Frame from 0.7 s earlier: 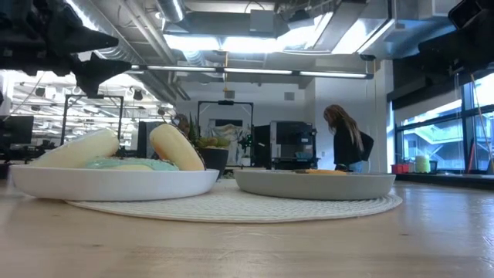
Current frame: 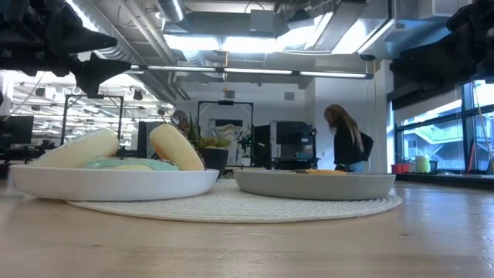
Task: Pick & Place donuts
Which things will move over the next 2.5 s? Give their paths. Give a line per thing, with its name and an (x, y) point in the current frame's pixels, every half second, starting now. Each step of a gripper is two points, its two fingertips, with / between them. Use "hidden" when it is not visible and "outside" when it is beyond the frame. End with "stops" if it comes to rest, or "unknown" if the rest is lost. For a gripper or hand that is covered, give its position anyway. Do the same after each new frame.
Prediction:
robot's left gripper: (130, 65)/(118, 45) (131, 66)/(119, 50) (133, 71)/(129, 57) stops
robot's right gripper: (400, 55)/(390, 66) (386, 77)/(388, 82) stops

